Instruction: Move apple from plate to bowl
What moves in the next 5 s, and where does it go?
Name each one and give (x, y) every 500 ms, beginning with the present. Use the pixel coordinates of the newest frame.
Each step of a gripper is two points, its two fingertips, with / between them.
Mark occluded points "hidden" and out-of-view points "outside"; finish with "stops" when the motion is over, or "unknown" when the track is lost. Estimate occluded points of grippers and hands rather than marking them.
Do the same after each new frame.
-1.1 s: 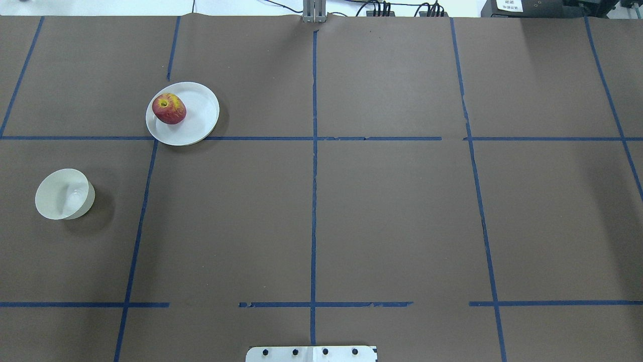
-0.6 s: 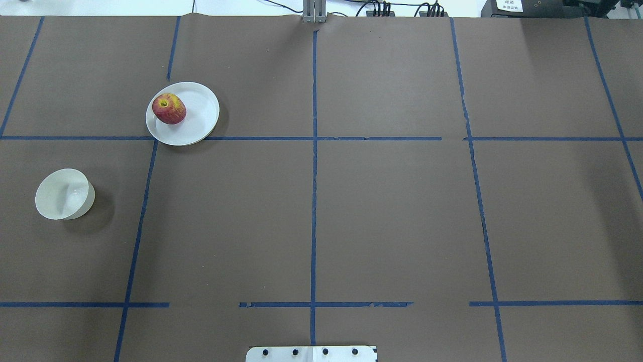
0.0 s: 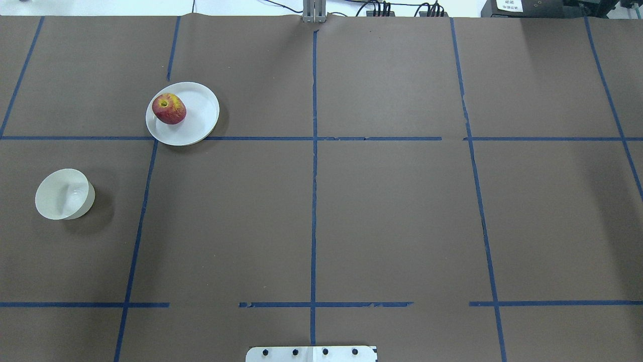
red apple: (169, 109) (169, 109) (169, 109) (169, 109) (169, 109) (169, 109) (164, 102) (157, 93) (130, 95) (77, 124) (30, 160)
robot's left gripper: outside outside (36, 73)/(77, 70) (122, 85)/(158, 79) (146, 100)/(180, 94) (152, 109)/(185, 104) (156, 114)/(188, 109) (158, 108)/(183, 105) (126, 93)/(153, 89) (47, 138)/(77, 139) (15, 167)/(45, 166)

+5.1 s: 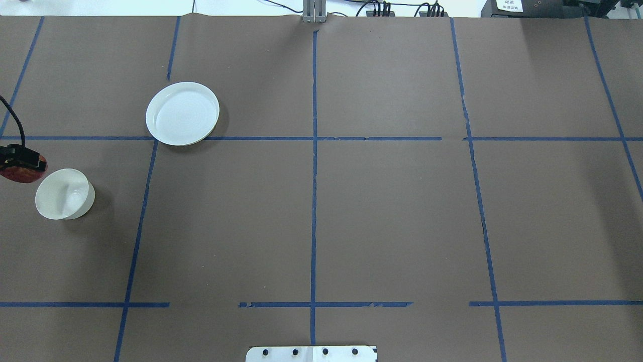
red apple: (22, 166) (30, 174) (46, 186) (54, 194) (59, 195) (64, 198) stops
robot's left gripper: (14, 169)/(44, 168) (21, 179)/(51, 176) (38, 190)/(67, 187) (45, 198)/(73, 196) (49, 197)/(77, 195) (43, 195)/(80, 192) (19, 176)/(56, 175) outside outside outside outside

